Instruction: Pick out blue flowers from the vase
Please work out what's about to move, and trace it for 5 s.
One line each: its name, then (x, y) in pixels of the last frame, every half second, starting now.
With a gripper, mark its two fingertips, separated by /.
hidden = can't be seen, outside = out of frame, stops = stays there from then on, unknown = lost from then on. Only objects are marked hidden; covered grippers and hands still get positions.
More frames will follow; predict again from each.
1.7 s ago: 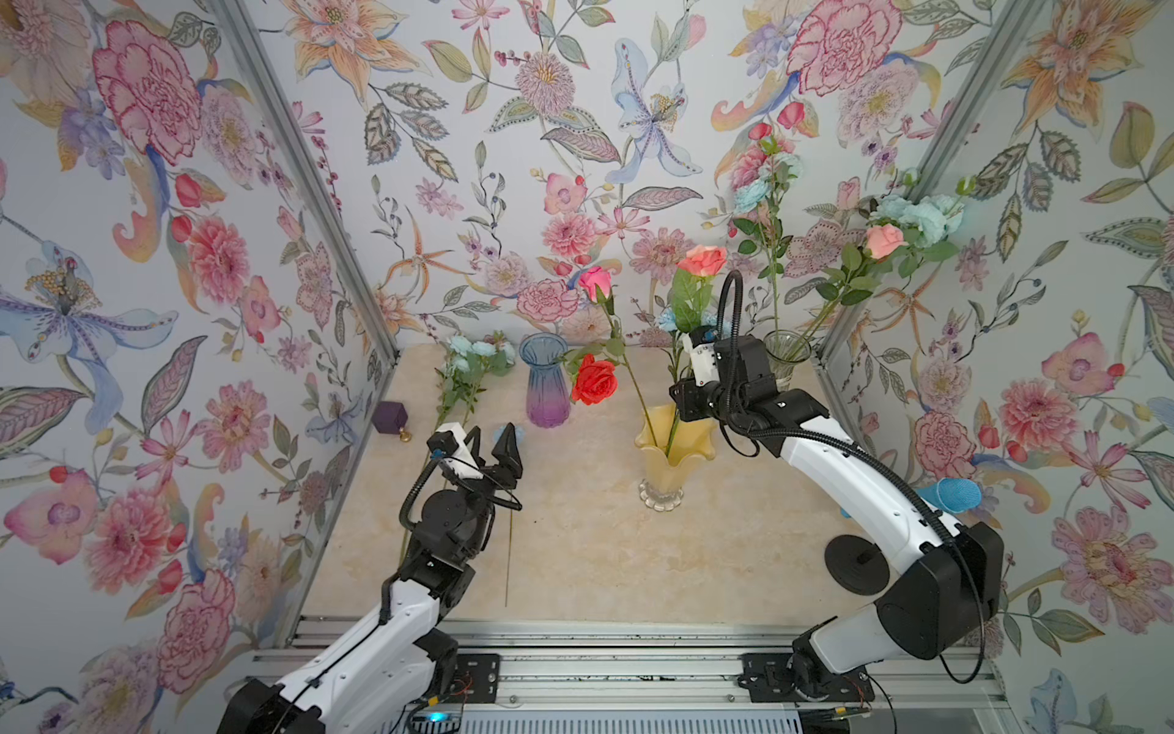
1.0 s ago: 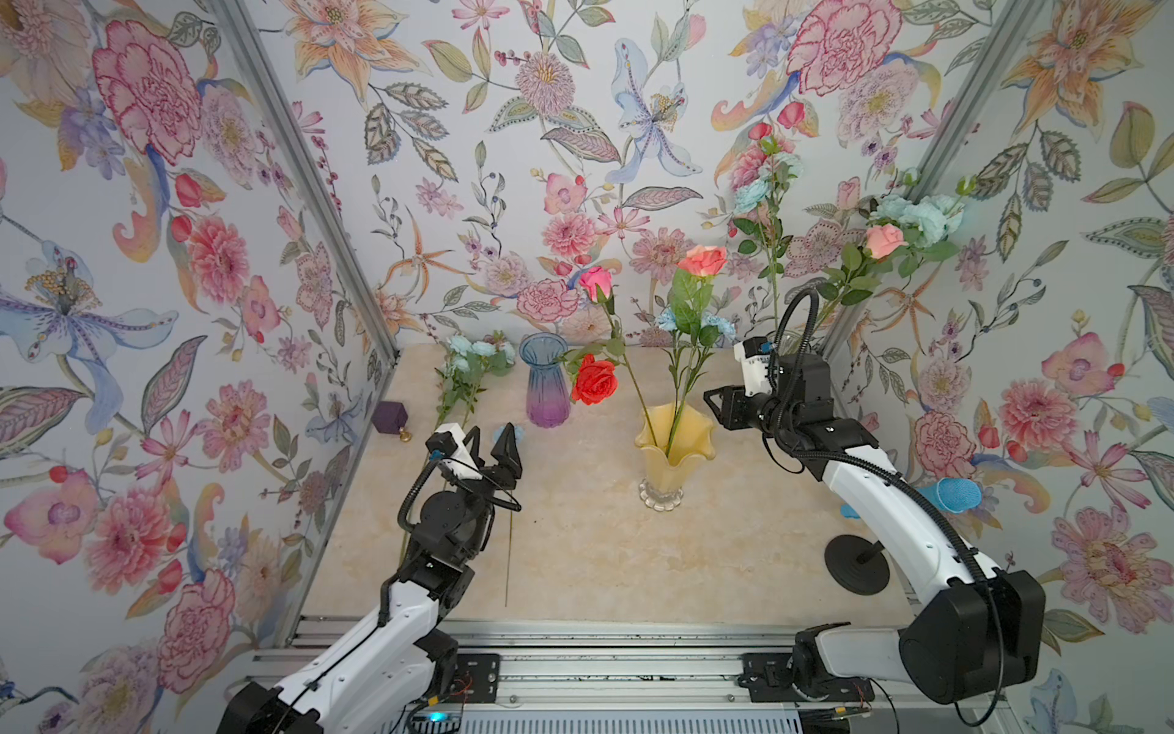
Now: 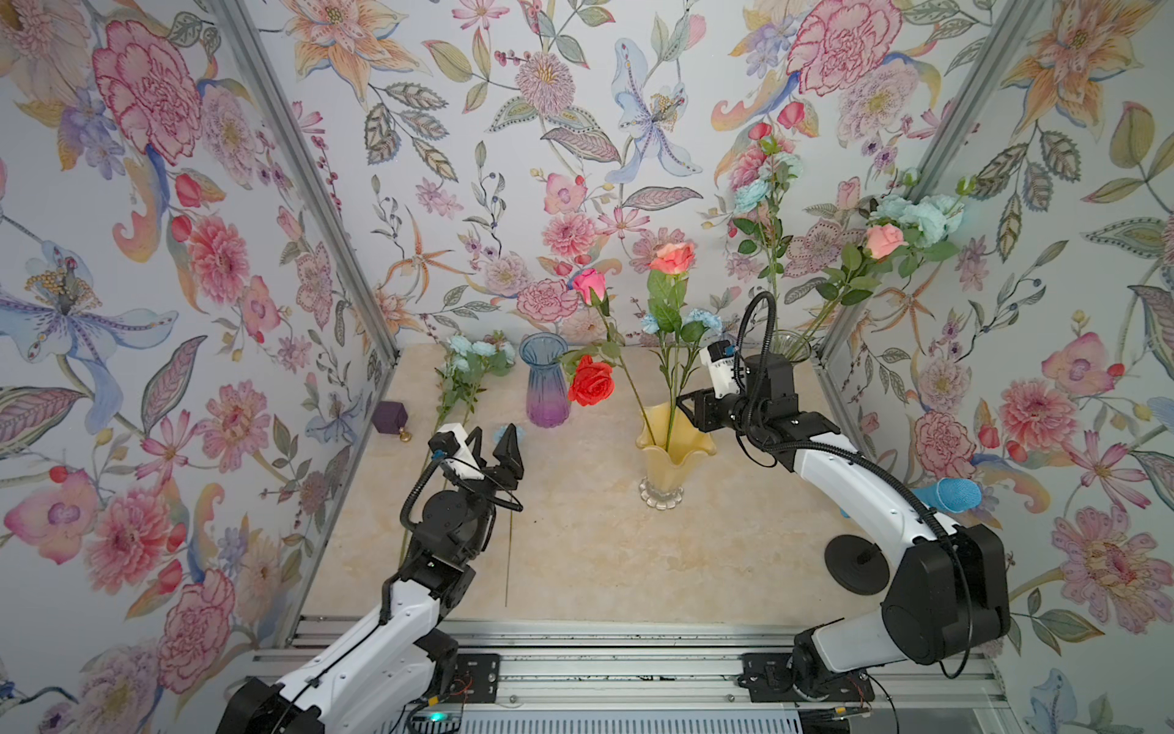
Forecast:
light blue carnation: (686, 376) (685, 375) (684, 373) (732, 345) (772, 341) (750, 352) (653, 358) (594, 391) (594, 391) (594, 391) (575, 387)
robot's left gripper: (482, 429)/(514, 427) (482, 429)/(515, 427) (482, 429)/(515, 427) (489, 428)/(521, 428) (560, 411)/(588, 426) (564, 411)/(590, 429) (574, 417)/(594, 440) (602, 429)/(612, 449) (607, 435)/(610, 442) (603, 432)/(605, 437) (598, 431)/(599, 432)
robot's right gripper: (676, 400)/(690, 397) (671, 391)/(680, 389) (674, 389)/(676, 389) (717, 368)/(718, 368) (743, 370)/(745, 370) (720, 381)/(722, 380) (637, 390)/(638, 388) (593, 424)/(594, 423) (593, 426)/(593, 424) (591, 428)/(592, 425) (588, 437)/(598, 414)

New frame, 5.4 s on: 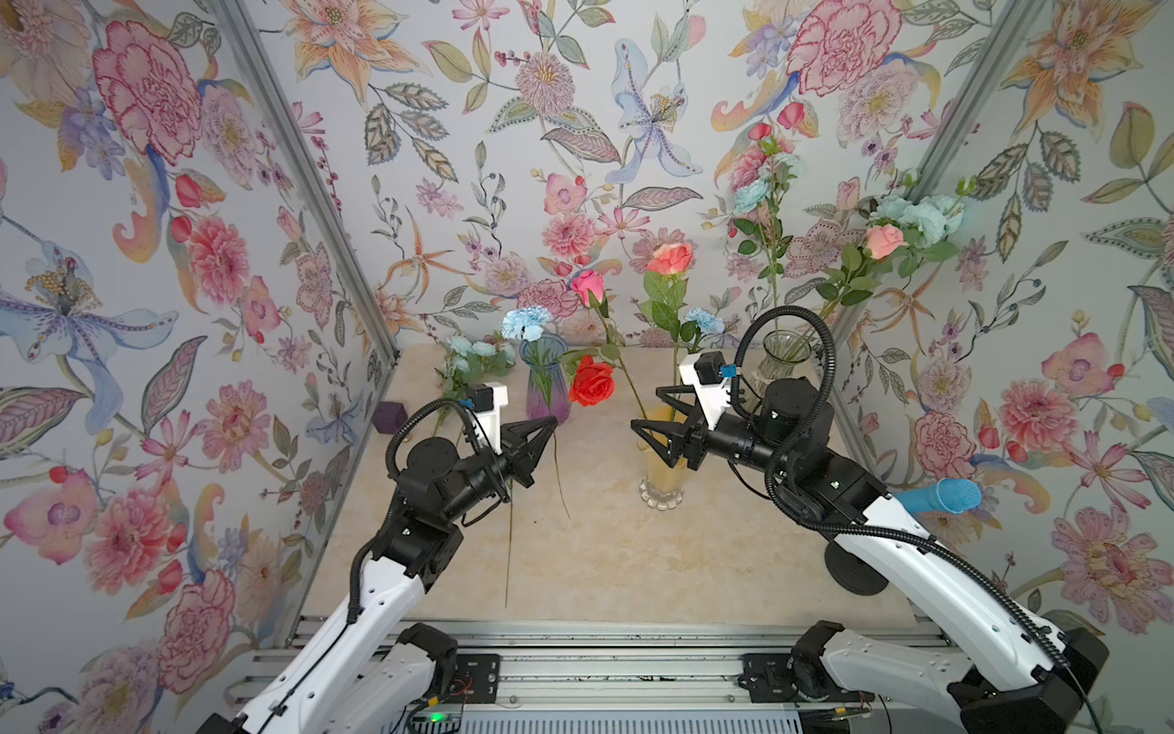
light blue carnation: (541, 380) (540, 453) (543, 485) (538, 491) (539, 490) (537, 490) (537, 492) (531, 494) stops
robot's left gripper: (554, 419)/(555, 420) (544, 476)/(545, 476) (546, 497)/(548, 497) (539, 496)/(540, 496) (532, 495)/(543, 494) (528, 465)/(545, 463) (532, 494)/(544, 494) (538, 492)/(539, 492) (529, 493)/(530, 493) (519, 479)/(538, 477) (488, 437)/(514, 433)
robot's right gripper: (633, 422)/(656, 392) (678, 400)/(705, 378) (692, 397)/(719, 378) (700, 395)/(725, 378) (702, 395)/(728, 379) (721, 391)/(747, 381) (725, 388)/(750, 379) (730, 389)/(754, 381) (735, 387)/(759, 379) (739, 388)/(761, 380) (724, 398)/(739, 395)

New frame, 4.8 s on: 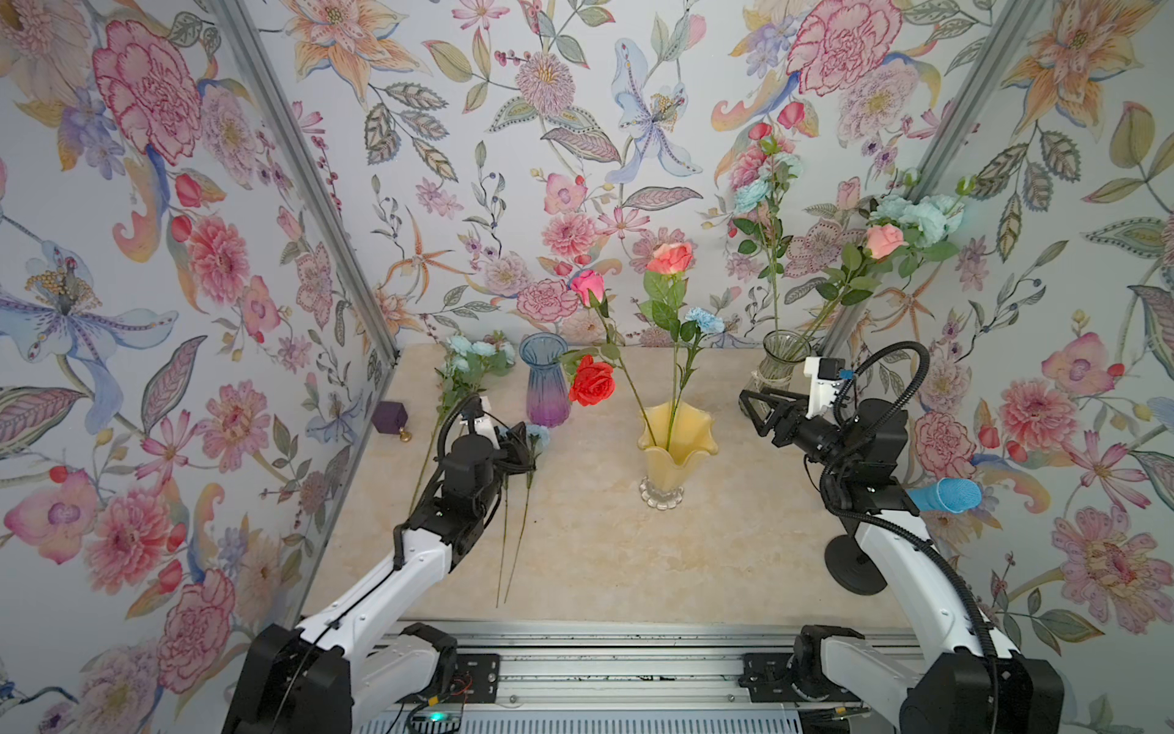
light blue carnation: (686, 374) (686, 374) (686, 374) (685, 374) (703, 368) (755, 356) (808, 345) (811, 349) (696, 358) (615, 382) (584, 401)
robot's left gripper: (498, 429)/(523, 425) (485, 438)/(511, 435) (493, 434)/(519, 433) (499, 435)/(525, 435) (499, 435)/(525, 435) (501, 437)/(527, 437) (502, 435)/(528, 435) (508, 434)/(535, 436) (536, 416)/(562, 429) (578, 431)/(593, 450) (588, 438)/(596, 455)
robot's right gripper: (742, 393)/(762, 390) (686, 394)/(698, 390) (682, 392)/(691, 390) (675, 391)/(682, 389) (674, 389)/(676, 388) (706, 370)/(707, 369) (769, 375)/(771, 374) (760, 388)/(762, 387) (680, 383)/(681, 382) (608, 415)/(609, 413) (582, 433)/(583, 431)

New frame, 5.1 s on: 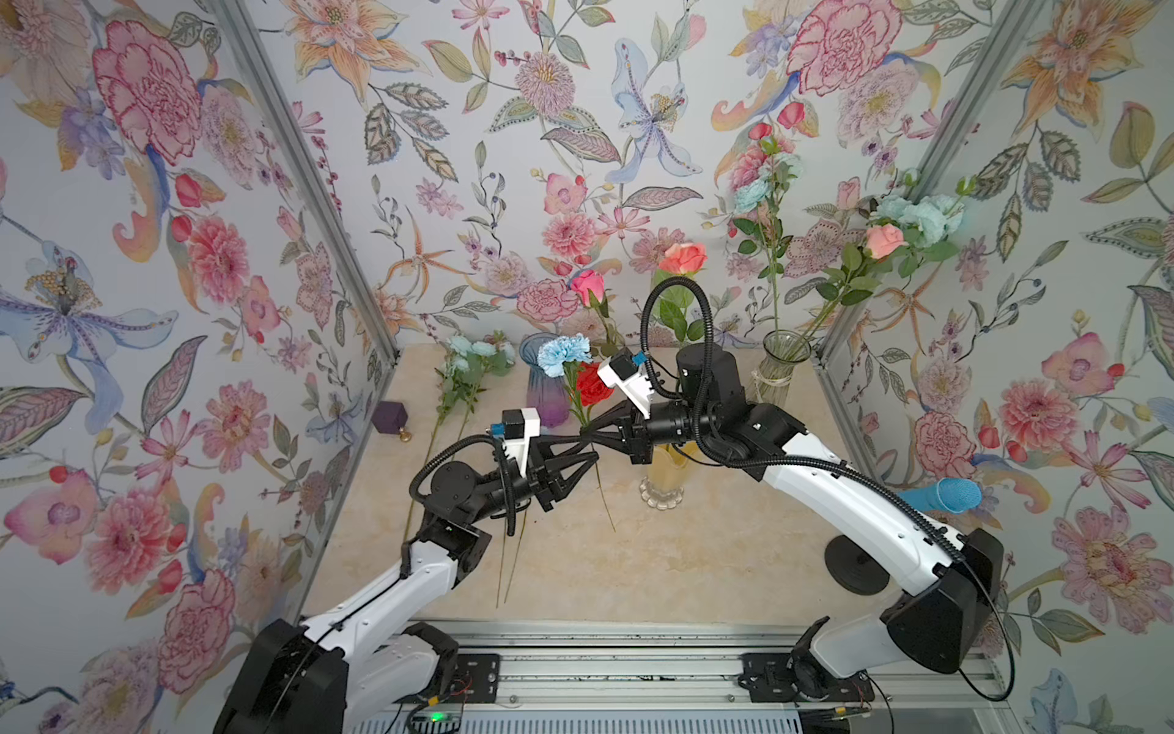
light blue carnation: (581, 404) (581, 404) (581, 404) (587, 397) (586, 395) (582, 398) (580, 401) (578, 404) (570, 388) (556, 368) (537, 393)
robot's left gripper: (589, 439)/(596, 455) (593, 441)/(597, 450) (593, 439)/(599, 451) (593, 437)/(600, 452) (592, 434)/(598, 449) (595, 437)/(599, 446) (594, 439)/(598, 448) (596, 443)/(596, 445) (590, 432)/(590, 433) (571, 412)/(573, 413) (545, 440)/(546, 441)
robot's right gripper: (582, 434)/(582, 432) (582, 435)/(583, 433) (582, 434)/(582, 433) (585, 428)/(586, 427) (586, 426)/(587, 424) (581, 430)/(582, 429) (580, 431)/(581, 430) (577, 433)/(578, 431) (590, 445)/(601, 414) (682, 413)/(716, 380) (756, 381)/(793, 375)

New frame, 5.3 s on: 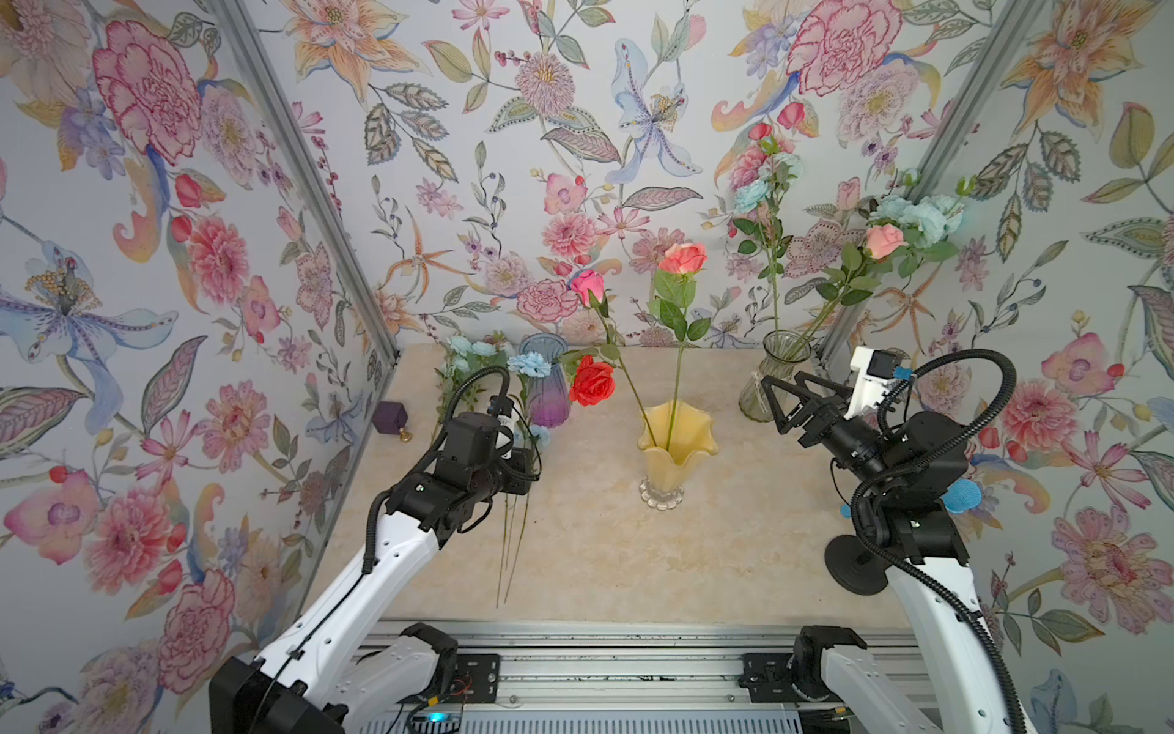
light blue carnation: (526, 422) (542, 467) (556, 479) stops
yellow ruffled vase: (671, 453) (671, 453) (671, 453) (671, 453) (671, 453) (671, 453) (671, 453) (671, 453) (671, 453) (668, 450) (668, 425)
robot's left gripper: (526, 457)/(528, 457) (542, 492)/(543, 493) (561, 489)/(563, 489) (562, 493)/(563, 493) (551, 491)/(553, 491) (543, 493)/(558, 494) (513, 406)/(541, 406) (488, 420)/(520, 422) stops
robot's right gripper: (766, 378)/(797, 375) (762, 379)/(788, 378) (762, 381)/(785, 380) (758, 382)/(780, 382) (756, 382)/(777, 383) (752, 383)/(772, 385) (711, 396)/(732, 395) (687, 416)/(713, 412) (695, 429)/(716, 426) (696, 428)/(702, 428) (702, 409)/(707, 409)

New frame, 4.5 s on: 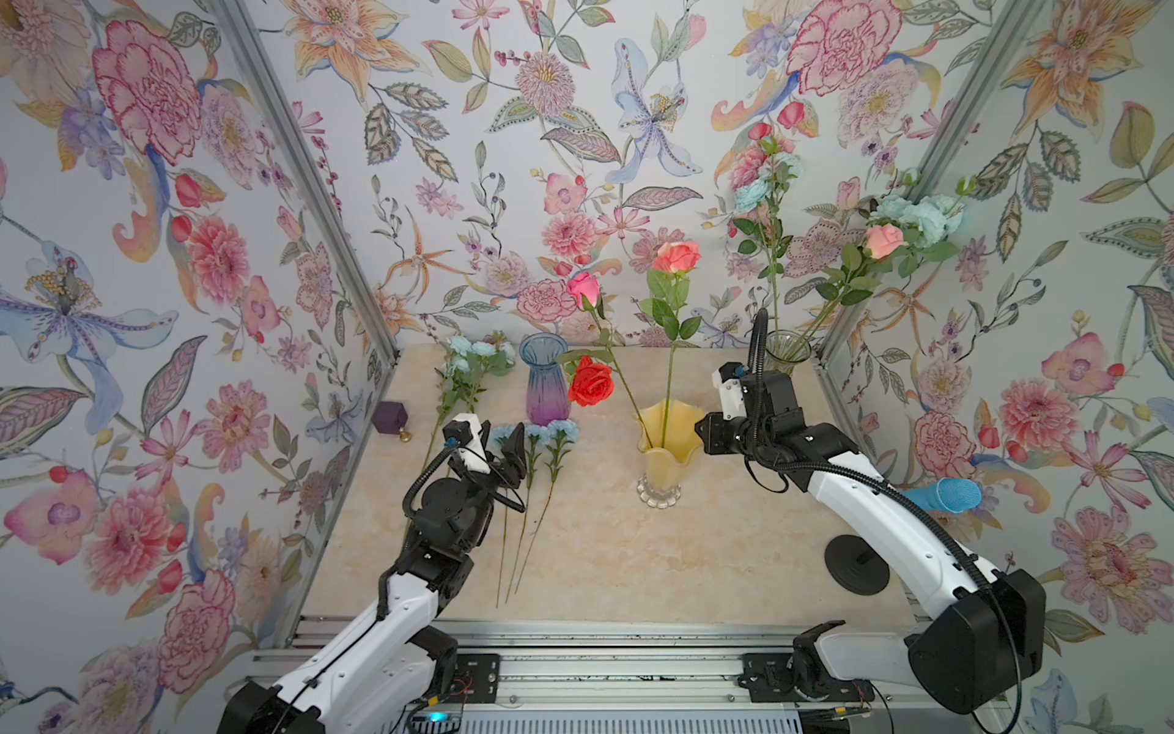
yellow ruffled vase: (668, 450) (668, 425) (668, 401) (662, 383) (657, 374) stops
robot's right gripper: (696, 428)/(702, 428) (702, 409)/(707, 410) (701, 378)/(707, 379) (686, 357)/(691, 358) (679, 348)/(687, 349) (690, 333)/(711, 334) (803, 368)/(824, 377) (798, 364)/(814, 373) (798, 355)/(812, 363) (802, 346)/(816, 356) (785, 345)/(795, 351)

